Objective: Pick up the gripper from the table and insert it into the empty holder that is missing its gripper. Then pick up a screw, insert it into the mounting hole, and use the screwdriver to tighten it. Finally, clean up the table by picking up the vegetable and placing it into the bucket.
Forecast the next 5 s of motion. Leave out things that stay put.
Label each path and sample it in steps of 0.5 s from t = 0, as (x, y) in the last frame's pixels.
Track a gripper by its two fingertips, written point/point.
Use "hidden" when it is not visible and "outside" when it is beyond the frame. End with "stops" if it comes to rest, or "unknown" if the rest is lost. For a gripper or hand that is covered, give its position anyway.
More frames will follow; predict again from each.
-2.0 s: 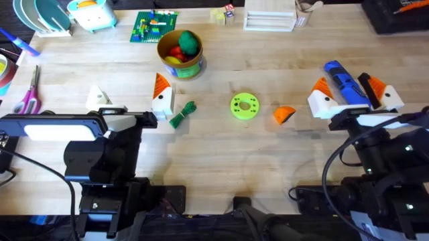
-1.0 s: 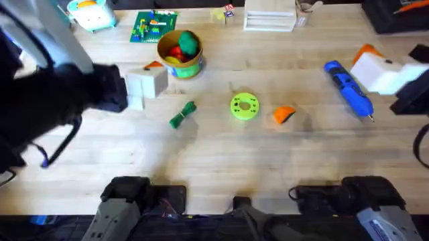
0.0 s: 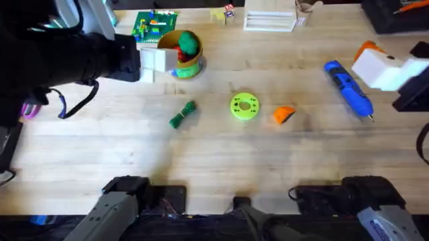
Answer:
left gripper: (111, 55)/(173, 58) (118, 56)/(181, 59) (164, 46)/(225, 74) (190, 53)/(247, 93) (186, 85)/(238, 119) (185, 91)/(237, 125) stops
right gripper: (368, 41)/(417, 44) (368, 41)/(417, 44) (368, 41)/(417, 44) (368, 41)/(417, 44) (368, 41)/(417, 44) (368, 41)/(417, 44) (368, 41)/(417, 44) (368, 41)/(417, 44) (315, 82)/(339, 84) (274, 118)/(293, 113) (276, 116)/(288, 116)

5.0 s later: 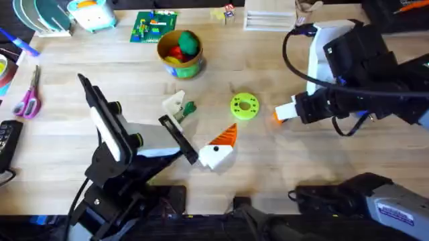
orange gripper finger piece: (284, 115) (280, 103) (258, 58) (214, 82) (199, 97) (196, 94) (196, 94) (192, 98) (192, 100) (187, 98) (183, 100)
left gripper: (184, 90)/(237, 123) (184, 90)/(237, 123) (184, 90)/(237, 123) (184, 90)/(236, 123) (183, 90)/(236, 122) (180, 90)/(235, 120) (180, 90)/(235, 120) (179, 90)/(233, 118) (183, 90)/(235, 121) (178, 89)/(232, 117) (175, 88)/(230, 114)
right gripper: (276, 116)/(288, 116) (278, 102)/(284, 105) (260, 54)/(263, 61) (217, 76)/(220, 83) (203, 89)/(206, 96) (200, 86)/(203, 93) (200, 86)/(203, 94) (197, 90)/(200, 98) (196, 93)/(199, 100) (186, 90)/(190, 96) (177, 92)/(183, 99)

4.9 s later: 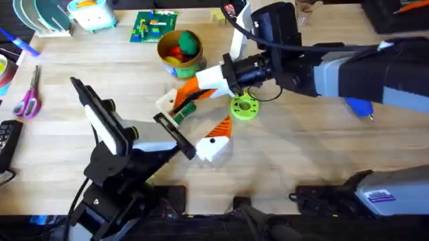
orange gripper finger piece: (183, 100) (183, 100) (184, 100) (189, 102) (197, 105) stops
left gripper: (175, 88)/(230, 114) (175, 88)/(230, 114) (180, 89)/(230, 115) (206, 93)/(235, 122) (216, 99)/(240, 131) (218, 101)/(241, 133) (218, 102)/(241, 134) (218, 102)/(241, 134) (218, 102)/(241, 134) (216, 100)/(241, 132) (215, 99)/(240, 131)
right gripper: (177, 92)/(183, 99) (176, 92)/(182, 99) (177, 92)/(184, 98) (182, 89)/(194, 95) (188, 82)/(199, 89) (199, 68)/(210, 80) (203, 76)/(212, 87) (205, 88)/(212, 97) (207, 98)/(212, 104) stops

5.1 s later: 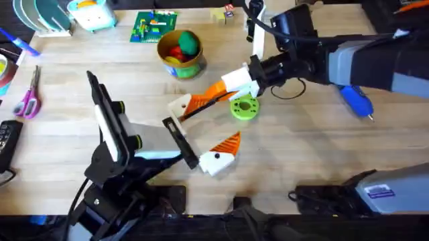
right gripper: (204, 96)/(209, 102) (207, 94)/(212, 101) (207, 94)/(212, 101) (205, 95)/(211, 102) (204, 95)/(209, 103) (202, 95)/(208, 103) (205, 90)/(215, 98) (227, 79)/(241, 82) (234, 111)/(252, 103) (228, 121)/(244, 104) (229, 114)/(240, 102)

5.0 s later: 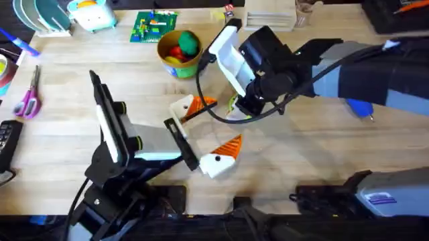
right gripper: (229, 114)/(240, 102) (229, 112)/(238, 103) (233, 108)/(236, 106) (226, 89)/(229, 87) (219, 70)/(223, 69) (200, 71)/(203, 70) (184, 96)/(187, 94) (181, 100)/(184, 98) (182, 102)/(185, 100) (183, 105)/(186, 103) (184, 107)/(187, 105)

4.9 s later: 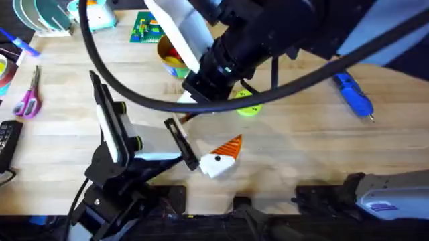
orange gripper finger piece: (199, 106) (199, 106) hidden (199, 106) (201, 108) (208, 119) stops
small black screw: hidden hidden hidden (186, 106) (187, 109) (194, 120) (196, 123) stops
left gripper: (218, 102)/(241, 134) (218, 102)/(241, 134) (218, 102)/(241, 134) (218, 102)/(241, 134) (219, 104)/(240, 132) (226, 113)/(231, 120) (228, 116)/(229, 117) stops
right gripper: (184, 107)/(187, 105) (184, 108)/(187, 106) (186, 113)/(198, 99) (218, 105)/(244, 77) (279, 95)/(310, 58) (284, 97)/(315, 59) (308, 75)/(344, 53) (321, 76)/(355, 59) (334, 77)/(367, 66) (324, 82)/(355, 72) (334, 84)/(351, 76)

